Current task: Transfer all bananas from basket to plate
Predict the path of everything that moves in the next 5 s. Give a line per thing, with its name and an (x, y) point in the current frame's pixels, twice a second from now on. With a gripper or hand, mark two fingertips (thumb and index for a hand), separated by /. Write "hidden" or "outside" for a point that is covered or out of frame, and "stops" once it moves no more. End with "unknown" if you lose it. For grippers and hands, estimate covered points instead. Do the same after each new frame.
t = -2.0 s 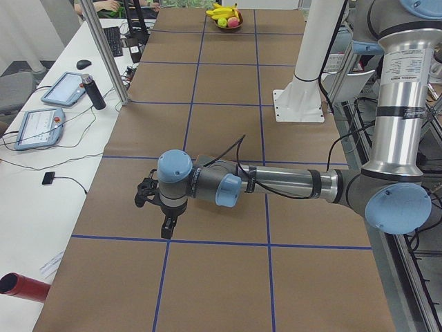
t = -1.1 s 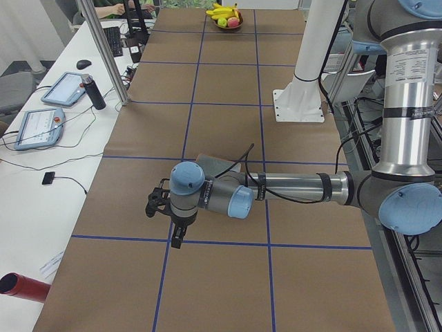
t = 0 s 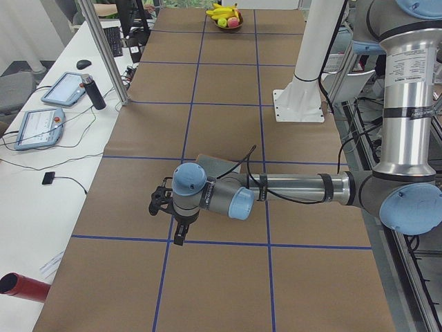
human hand on the left: outside outside outside (95, 37)/(93, 42) (94, 37)/(92, 42) (93, 37)/(91, 42) (91, 43)/(88, 48) (91, 49)/(86, 53) (93, 52)/(88, 57) (93, 56)/(87, 62) (93, 54)/(88, 61)
robot's left gripper: (181, 240)/(189, 216) (179, 236)/(187, 212) (177, 233)/(186, 210) stops
robot's right gripper: (221, 5)/outside (222, 8)/(223, 2) (221, 9)/(222, 3) (220, 9)/(221, 3) (221, 12)/(222, 6) (222, 14)/(223, 8) (223, 14)/(223, 9) (223, 14)/(223, 11) (223, 13)/(223, 11) (224, 10)/(224, 7) (225, 4)/(225, 2)

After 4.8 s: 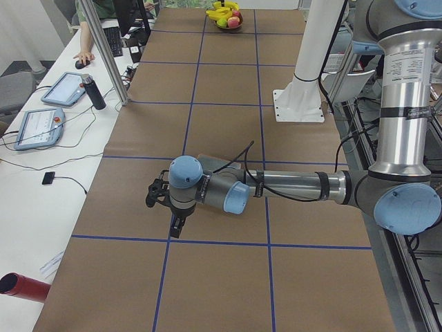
long yellow banana: (226, 5) (217, 6) (208, 7) (200, 8) (202, 26) (207, 44) (214, 53) (220, 61) stops
human hand on the left: (93, 57)/(87, 64) (93, 51)/(89, 57) (94, 44)/(91, 50) (95, 37)/(93, 42) (94, 36)/(92, 41) (92, 34)/(91, 40) (88, 31)/(85, 35) (85, 27)/(80, 30) (85, 25)/(80, 28) (87, 25)/(82, 27) (88, 25)/(84, 27)
robot's left gripper: (177, 232)/(186, 209) (177, 233)/(186, 209) (177, 234)/(186, 211) (169, 222)/(179, 200) (162, 181)/(170, 161) (173, 136)/(176, 118) (191, 98)/(191, 80) (204, 79)/(203, 61) (222, 70)/(221, 52) (228, 70)/(227, 52) (232, 71)/(230, 54)
robot's right gripper: (225, 7)/(224, 4) (225, 0)/outside outside (199, 8)/(199, 6) (199, 30)/(200, 28) (204, 47)/(205, 45) (213, 59)/(214, 57) (218, 66)/(219, 64) stops

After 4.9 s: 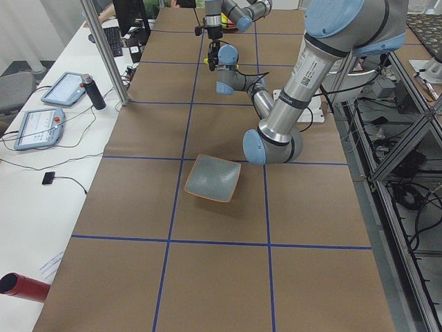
long yellow banana: (221, 64) (221, 64) (222, 64) (222, 65) (223, 67) (224, 70) (218, 79) (210, 91) (202, 103) (199, 120) (201, 139)
robot's left gripper: (231, 71)/(230, 53) (234, 71)/(233, 55) (235, 70)/(234, 56) (235, 66)/(234, 58) (236, 66)/(235, 59) (235, 67)/(235, 60) (233, 72)/(232, 65) (222, 92)/(223, 85) (216, 110)/(218, 103) (213, 131)/(215, 123) (216, 151)/(219, 144)
robot's right gripper: (218, 65)/(219, 63) (218, 65)/(219, 63) (219, 64)/(219, 63) (219, 65)/(220, 63) (218, 64)/(219, 62) (216, 61)/(218, 58) (206, 48)/(210, 47) (195, 36)/(201, 35) (195, 37)/(199, 34) stops

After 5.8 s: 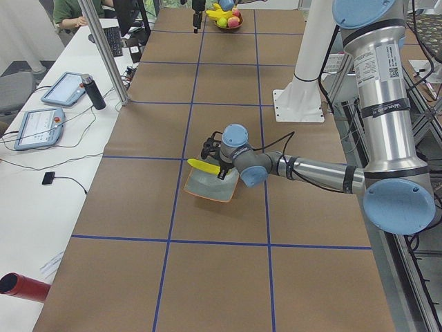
long yellow banana: (209, 168) (210, 173) (210, 175) (211, 177) stops
human hand on the left: (85, 20)/(88, 24) (81, 12)/(84, 10) (80, 9)/(83, 5) (82, 12)/(85, 9) (88, 26)/(88, 28) (93, 37)/(91, 43) stops
robot's left gripper: (222, 175)/(225, 168) (223, 180)/(226, 173) (223, 182)/(226, 175) (221, 183)/(228, 167) (210, 176)/(217, 157) (193, 162)/(198, 142) stops
robot's right gripper: (197, 34)/(200, 30) (197, 34)/(200, 30) (197, 34)/(200, 30) (198, 34)/(201, 30) (199, 32)/(201, 27) (203, 21)/(204, 15) (207, 4)/outside outside (216, 0)/outside (218, 2)/outside (219, 6)/outside

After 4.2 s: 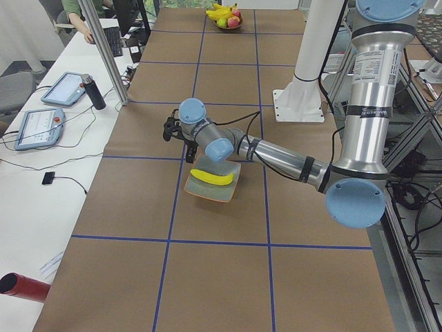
human hand on the left: (94, 37)/(93, 43) (94, 37)/(93, 43) (95, 34)/(95, 39) (99, 24)/(103, 27) (106, 25)/(112, 28) (111, 29)/(117, 31) (111, 30)/(117, 32) (111, 30)/(116, 32) (111, 30)/(116, 32) (111, 30)/(117, 32) (100, 35)/(101, 40)
robot's right gripper: (217, 1)/outside (219, 4)/outside (218, 8)/(219, 0) (217, 9)/(218, 1) (218, 10)/(219, 2) (219, 9)/(219, 5) (218, 9)/(219, 5) (217, 7)/(217, 4) (217, 0)/outside outside outside

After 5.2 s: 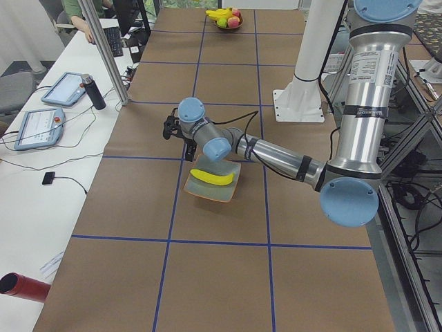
curved yellow banana: hidden (186, 27) (195, 41) (204, 55) (207, 59) (210, 64) (211, 65) (210, 65) (210, 65) (210, 69) (209, 80)
human hand on the left: (95, 37)/(93, 44) (95, 37)/(93, 44) (100, 35)/(101, 41) (105, 32)/(108, 36) (103, 25)/(107, 28) (101, 18)/(106, 20) outside outside outside (93, 37)/(91, 44) (93, 38)/(91, 44)
robot's left gripper: (191, 157)/(196, 139) (189, 132)/(192, 113) (194, 101)/(196, 83) (202, 80)/(205, 63) (205, 75)/(208, 59) (209, 75)/(212, 59) (211, 75)/(213, 58) (211, 72)/(212, 59) (210, 71)/(211, 63) (210, 71)/(210, 64) (209, 74)/(209, 67)
robot's right gripper: outside (175, 16)/(177, 14) (179, 42)/(183, 40) (190, 59)/(193, 57) (196, 61)/(198, 60) (197, 61)/(199, 59) (197, 61)/(199, 60) (197, 61)/(199, 60) (197, 60)/(200, 59) (195, 57)/(201, 55) (189, 49)/(196, 47)

